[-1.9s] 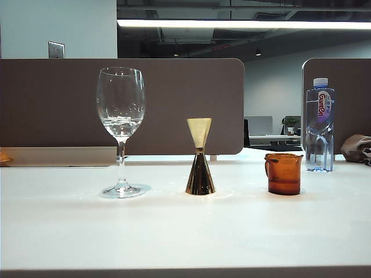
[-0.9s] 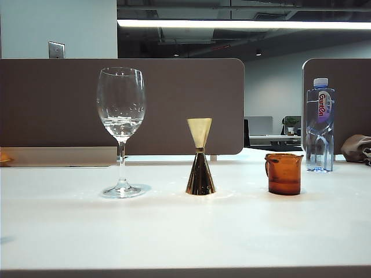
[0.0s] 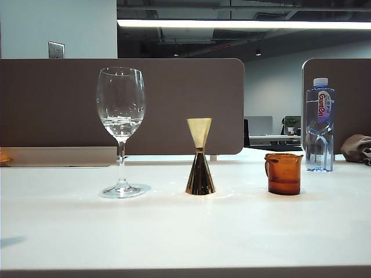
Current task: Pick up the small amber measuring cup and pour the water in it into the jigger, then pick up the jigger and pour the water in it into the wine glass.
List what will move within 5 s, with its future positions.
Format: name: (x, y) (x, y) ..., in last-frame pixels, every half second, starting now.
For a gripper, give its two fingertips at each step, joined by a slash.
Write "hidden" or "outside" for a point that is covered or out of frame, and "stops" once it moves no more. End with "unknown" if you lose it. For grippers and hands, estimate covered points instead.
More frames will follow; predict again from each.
robot's right gripper: outside outside outside outside outside outside (349, 46)/(350, 46) (353, 134)/(355, 135) (326, 164)/(339, 165) (283, 165)/(318, 168) (268, 172)/(301, 175)

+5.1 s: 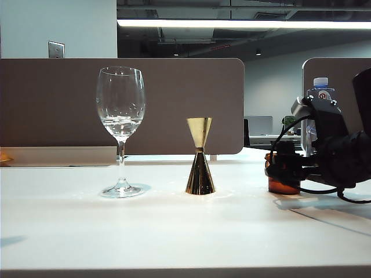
small amber measuring cup: (284, 174) (291, 172) (293, 172) (297, 173) (298, 173) (297, 173) (298, 173) (298, 173) (297, 173) (295, 171) (293, 162)
robot's right gripper: (267, 173)/(300, 176) (267, 174)/(292, 176) (268, 175)/(291, 177) (272, 176)/(308, 177) (265, 184)/(306, 184) (272, 190)/(315, 190) (288, 188)/(324, 186) (287, 180)/(314, 179) (288, 180)/(313, 179) (287, 179)/(310, 178) (283, 174)/(307, 173)

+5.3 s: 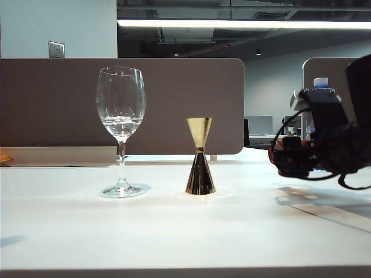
small amber measuring cup: (291, 158) (263, 137) (247, 119) (232, 101) (222, 89) (213, 88) (208, 89) (207, 86) (205, 76) (201, 68) (198, 63)
robot's right gripper: (281, 164)/(304, 163) (249, 146)/(270, 145) (237, 123)/(257, 119) (226, 111)/(244, 104) (215, 98)/(231, 88) (208, 103)/(219, 88) (205, 105)/(212, 86) (207, 104)/(210, 83) (206, 92)/(209, 70) (201, 84)/(205, 61) (197, 80)/(199, 56)

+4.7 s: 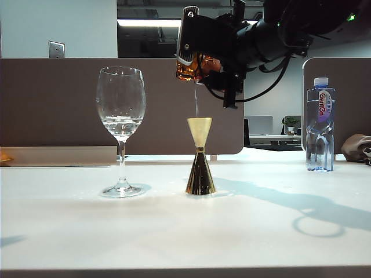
small amber measuring cup: (199, 63) (197, 63) (194, 62) (194, 60) (239, 73) (276, 112) (282, 158) (282, 169) (283, 173) stops
robot's right gripper: (198, 80)/(201, 57) (196, 80)/(198, 56) (194, 79)/(194, 54) (194, 77)/(194, 53) (230, 84)/(239, 64) (277, 135)/(300, 130) (271, 165)/(293, 164) (271, 179)/(294, 178) (267, 186)/(306, 184) (272, 155)/(318, 155) (210, 127)/(251, 130)

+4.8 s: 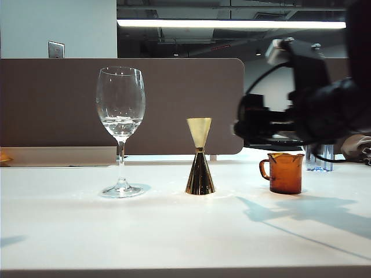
gold metal jigger: (200, 156) (200, 156) (200, 156) (200, 156) (198, 156) (197, 139) (190, 95) (167, 60) (158, 63) (160, 59) (163, 23)
robot's right gripper: (233, 130)/(276, 132) (191, 139)/(229, 142) (183, 147)/(207, 149) (184, 151)/(205, 152) (188, 152)/(201, 153) (191, 151)/(196, 151) (187, 93)/(191, 93) (156, 50)/(161, 49) (147, 67)/(150, 64) (153, 60)/(153, 56) (152, 26)/(152, 21)

